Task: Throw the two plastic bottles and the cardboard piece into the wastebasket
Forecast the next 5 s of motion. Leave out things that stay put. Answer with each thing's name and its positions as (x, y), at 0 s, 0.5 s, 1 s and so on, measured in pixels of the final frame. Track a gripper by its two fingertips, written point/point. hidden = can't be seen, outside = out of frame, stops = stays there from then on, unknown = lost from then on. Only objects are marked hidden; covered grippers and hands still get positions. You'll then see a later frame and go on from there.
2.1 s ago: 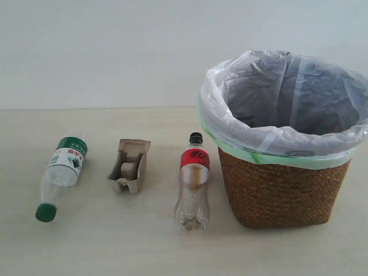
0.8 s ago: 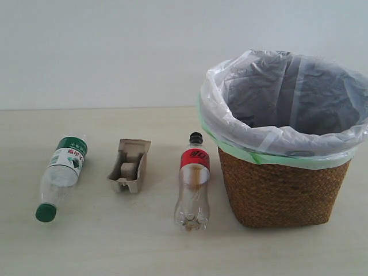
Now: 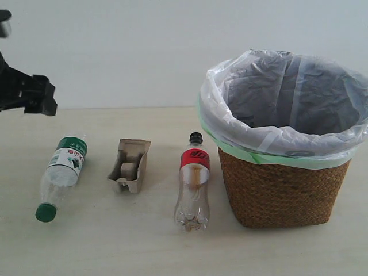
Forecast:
clear water bottle with green cap: (63, 175) (63, 175) (60, 175) (45, 147) (13, 79) hidden (186, 12) (234, 51) (305, 123) (318, 137) (317, 137)
robot's left gripper: (5, 107)/(53, 112) (39, 147)/(80, 153) (51, 165)/(87, 168) (53, 166)/(79, 170) (4, 71)/(36, 81) outside (105, 41)/(133, 51) outside (185, 8)/(231, 16) (113, 79)/(156, 82) (141, 155)/(184, 162)

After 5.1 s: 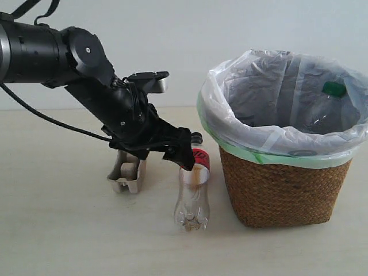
clear water bottle with green cap: (317, 137) (317, 137) (319, 137) (318, 137) (317, 136) (317, 136) (317, 136) (319, 135) (314, 143) (310, 146) (310, 145)
clear cola bottle with red label: (193, 185) (193, 185) (195, 186) (164, 138) (108, 61) (36, 5) (225, 5) (275, 83) (265, 132) (269, 139) (270, 140)
robot's left gripper: (149, 157)/(192, 166) (169, 188)/(213, 195) (176, 200)/(217, 205) (177, 167)/(198, 165) (89, 61)/(112, 60) (32, 11)/(61, 14) outside outside outside outside/(150, 11) (109, 102)/(140, 109)

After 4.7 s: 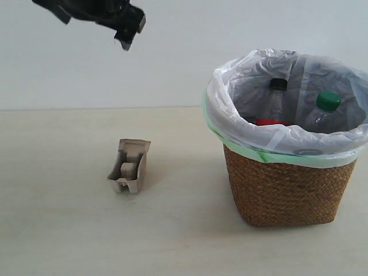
clear water bottle with green cap: (310, 145) (310, 145) (310, 145) (310, 145) (310, 145) (310, 145) (310, 145) (312, 139) (315, 134) stops
brown cardboard tray piece: (130, 166) (130, 166) (129, 165) (118, 151) (88, 82) (98, 41) (169, 43) hidden hidden hidden hidden
robot's left gripper: (71, 25)/(126, 47) (107, 119)/(145, 130) (114, 145)/(152, 158) (113, 175)/(127, 182) (105, 119)/(120, 127) (42, 26)/(61, 39) (167, 61)/(181, 67) outside (255, 4)/(274, 4) (202, 37)/(203, 38) outside

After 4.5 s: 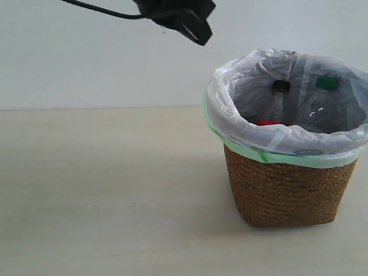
robot's left gripper: (202, 37)/(203, 38) outside outside outside outside outside outside outside stops

